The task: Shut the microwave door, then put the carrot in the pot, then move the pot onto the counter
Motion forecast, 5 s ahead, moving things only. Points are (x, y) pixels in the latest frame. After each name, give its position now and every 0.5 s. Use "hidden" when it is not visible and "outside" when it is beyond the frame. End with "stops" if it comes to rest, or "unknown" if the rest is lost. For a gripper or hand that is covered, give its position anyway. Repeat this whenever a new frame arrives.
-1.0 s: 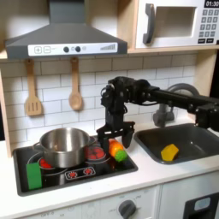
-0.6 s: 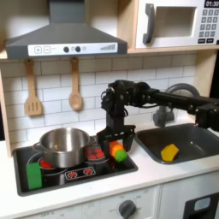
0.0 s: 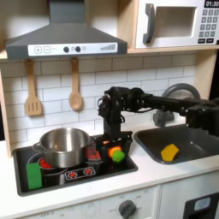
toy carrot: (114, 151) (113, 149) (116, 141) (111, 122) (88, 118) (77, 123) (71, 147) (66, 150) (69, 150) (68, 150) (71, 150)
gripper: (113, 155) (111, 154) (113, 147) (110, 126) (85, 121) (73, 126) (69, 129) (70, 128) (86, 115) (106, 114) (101, 123)

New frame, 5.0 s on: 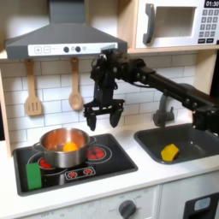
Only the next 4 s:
toy carrot: (71, 150) (69, 150) (69, 150) (75, 150) (90, 148) (101, 147) (113, 146) (126, 145) (131, 144)
steel pot: (65, 147) (65, 148) (65, 148) (70, 149) (82, 147) (96, 147) (110, 145) (123, 145) (128, 144)
gripper: (101, 123) (93, 130) (91, 137) (92, 138) (102, 137) (117, 135) (131, 133) (143, 134) (148, 132)

